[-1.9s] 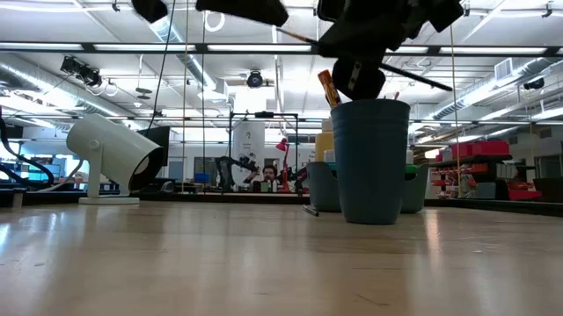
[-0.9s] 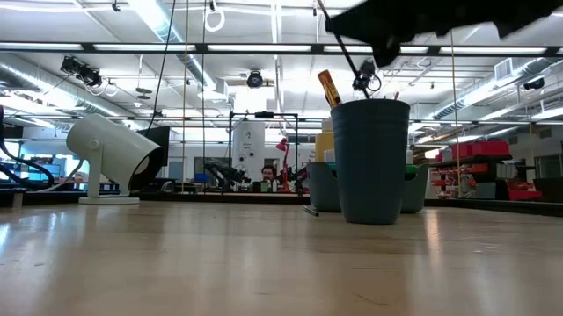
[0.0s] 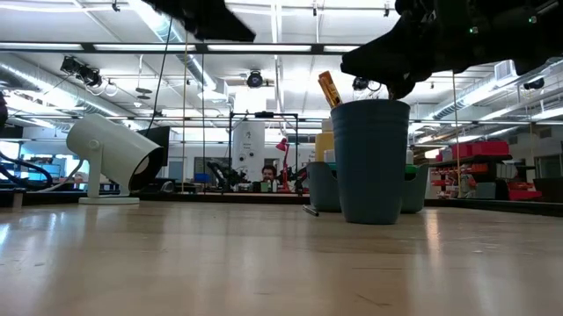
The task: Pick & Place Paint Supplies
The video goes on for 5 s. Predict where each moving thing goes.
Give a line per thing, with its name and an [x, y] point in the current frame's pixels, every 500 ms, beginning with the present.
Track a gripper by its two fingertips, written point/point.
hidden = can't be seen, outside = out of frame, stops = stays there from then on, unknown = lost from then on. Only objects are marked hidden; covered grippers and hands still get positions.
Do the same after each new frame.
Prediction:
robot's left gripper: [254, 35]/[255, 32] [259, 103]/[258, 103] [298, 157]/[293, 165] [322, 186]/[313, 192] [322, 213]/[312, 220] [311, 223]/[303, 225] [307, 191]/[300, 192] [279, 190]/[290, 191] [280, 184]/[297, 181] [279, 203]/[298, 203] [284, 207]/[304, 207]
robot's right gripper: [343, 60]/[341, 67] [333, 13]/[332, 23] [327, 27]/[326, 35] [327, 36]/[326, 43] [327, 40]/[327, 47] [328, 43]/[327, 50] [329, 48]/[328, 56] [329, 48]/[328, 55] [329, 47]/[328, 55] stops

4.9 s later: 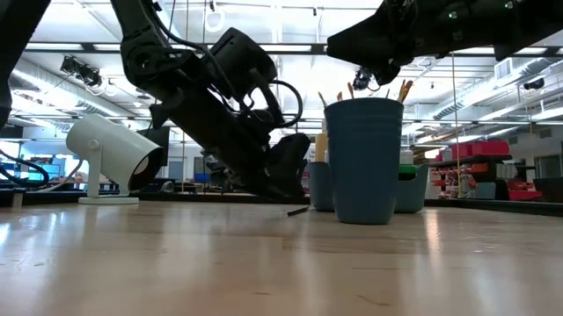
black brush with silver ferrule: [301, 211] [301, 211] [293, 210] [276, 211] [246, 214] [216, 221] [172, 245] [179, 251] [192, 251] stops
green basket of paint bottles: [368, 187] [368, 187] [375, 188] stops
robot's left gripper: [282, 200]/[301, 200] [283, 222]/[298, 225] [267, 234]/[269, 235] [236, 235]/[238, 235] [203, 238]/[204, 239] [164, 245]/[163, 246] [72, 253]/[71, 253] [130, 226]/[129, 226] [164, 221]/[163, 221] [180, 206]/[179, 206] [185, 198]/[184, 198]
robot's right gripper: [328, 44]/[327, 51] [328, 45]/[328, 53] [329, 48]/[328, 55] [329, 47]/[328, 54] [338, 2]/[332, 14] outside [364, 55]/[330, 85] [381, 241]/[354, 232] [369, 222]/[344, 219] [343, 244]/[321, 239] [345, 291]/[333, 281]

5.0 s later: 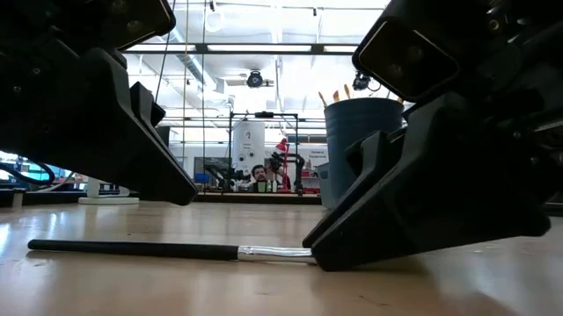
black brush with silver ferrule: [192, 251] hidden hidden hidden [393, 53] [384, 126] [385, 141] [380, 145] stops
robot's left gripper: [185, 198]/[184, 198] [207, 158]/[206, 158] outside outside outside outside outside outside outside outside outside
robot's right gripper: [345, 291]/[333, 281] [384, 225]/[383, 225] outside outside [411, 28]/[411, 28] [402, 66]/[401, 65] [407, 64]/[398, 59] [365, 31]/[352, 21] outside outside outside

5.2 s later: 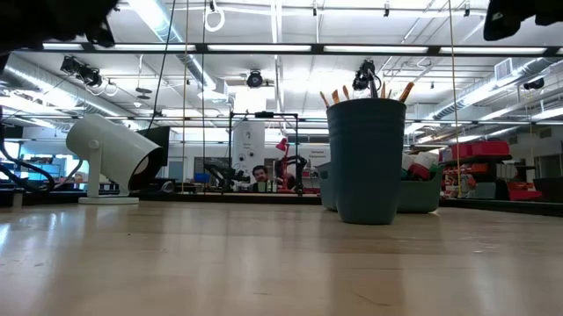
robot's left gripper: outside [135, 11]/[134, 11] [149, 50]/[148, 50] stops
robot's right gripper: outside [486, 1]/[477, 6] [487, 35]/[476, 41] [483, 32]/[473, 37] [459, 67]/[452, 71] stops

